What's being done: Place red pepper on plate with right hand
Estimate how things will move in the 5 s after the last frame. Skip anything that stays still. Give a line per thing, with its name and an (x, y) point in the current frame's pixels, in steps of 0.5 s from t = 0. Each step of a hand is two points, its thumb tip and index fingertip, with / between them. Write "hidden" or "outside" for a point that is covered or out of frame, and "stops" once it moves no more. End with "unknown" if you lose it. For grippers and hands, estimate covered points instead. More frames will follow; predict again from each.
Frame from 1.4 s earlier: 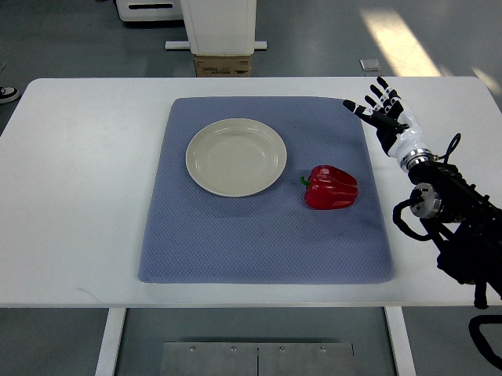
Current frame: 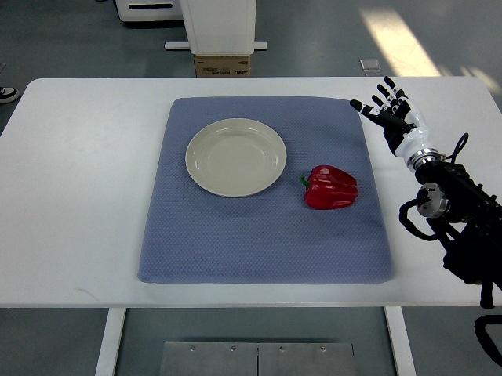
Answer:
red bell pepper: (330, 187) (330, 187) (330, 187) (330, 187) (330, 187) (330, 187) (330, 187) (330, 187) (330, 184) (318, 159) (285, 139)
right robot hand: (351, 103)/(385, 77) (344, 107)/(376, 76) (338, 112)/(367, 75) (333, 123)/(356, 79) (335, 156)/(343, 103) (337, 190)/(331, 127) (338, 206)/(327, 139) (329, 211)/(317, 150) (326, 203)/(315, 159) (313, 177)/(303, 135) (280, 157)/(269, 115)

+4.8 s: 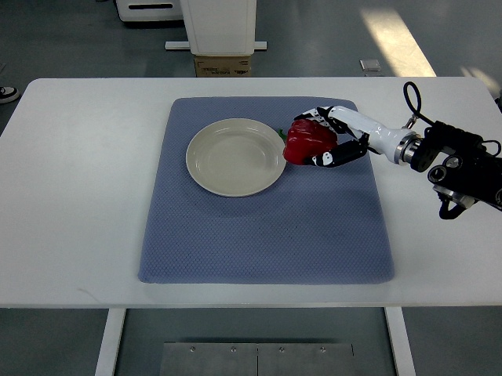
red bell pepper: (310, 143) (255, 134) (220, 135) (230, 142) (233, 153) (236, 157) stops
right robot hand: (304, 161)/(295, 118) (250, 153)/(238, 111) (215, 154)/(205, 112) (225, 160)/(215, 119) (228, 171)/(219, 131) (227, 170)/(222, 121) (224, 161)/(224, 98) (263, 143)/(274, 87) (312, 123)/(337, 79) (345, 110)/(379, 80) (349, 100)/(384, 81)

